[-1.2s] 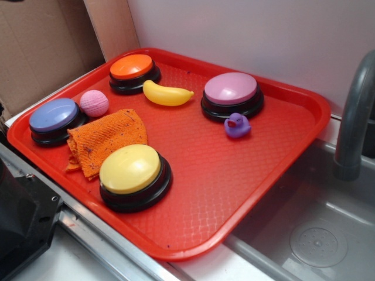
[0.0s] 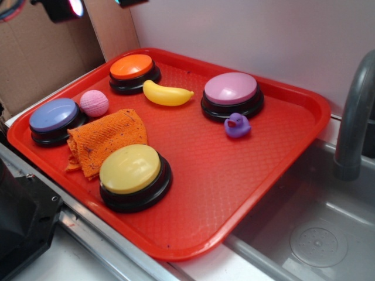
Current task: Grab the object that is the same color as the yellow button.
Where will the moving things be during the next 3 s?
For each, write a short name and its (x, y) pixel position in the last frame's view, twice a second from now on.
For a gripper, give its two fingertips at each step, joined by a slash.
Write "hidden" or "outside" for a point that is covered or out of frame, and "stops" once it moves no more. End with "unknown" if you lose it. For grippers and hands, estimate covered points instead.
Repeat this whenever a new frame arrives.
yellow toy banana: (166, 95) (166, 95) (166, 95) (169, 94) (175, 94) (148, 41) (121, 14)
robot's right gripper: (76, 13)/outside (120, 57)/(160, 36) (143, 95)/(175, 76) (154, 99)/(179, 84) (155, 92)/(178, 83) (137, 40)/(165, 40) (111, 13)/(135, 17)

